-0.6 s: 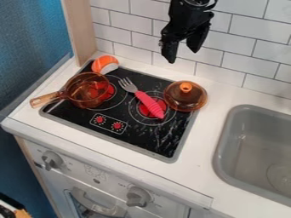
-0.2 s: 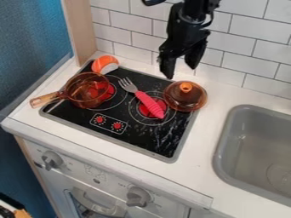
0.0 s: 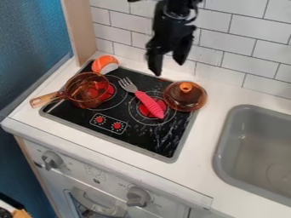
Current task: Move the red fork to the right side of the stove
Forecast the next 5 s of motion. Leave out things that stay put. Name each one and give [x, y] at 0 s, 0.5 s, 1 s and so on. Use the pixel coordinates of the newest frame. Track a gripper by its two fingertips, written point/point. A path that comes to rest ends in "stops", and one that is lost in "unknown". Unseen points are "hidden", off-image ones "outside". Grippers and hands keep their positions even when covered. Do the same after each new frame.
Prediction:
red-handled fork: [142, 98] [142, 98] [142, 98] [142, 98] [144, 98] [147, 93] [160, 92] [184, 104] [197, 124] [196, 136] [197, 138]
black robot gripper: [157, 76]/[181, 65] [151, 87]/[174, 77] [144, 98]/[168, 89] [137, 110]/[162, 100] [141, 107]/[158, 101] [145, 101]/[158, 96] [156, 101]/[171, 97] [179, 115]/[196, 111] [188, 136]/[206, 133] [185, 145]/[203, 148] [185, 147]/[205, 152]

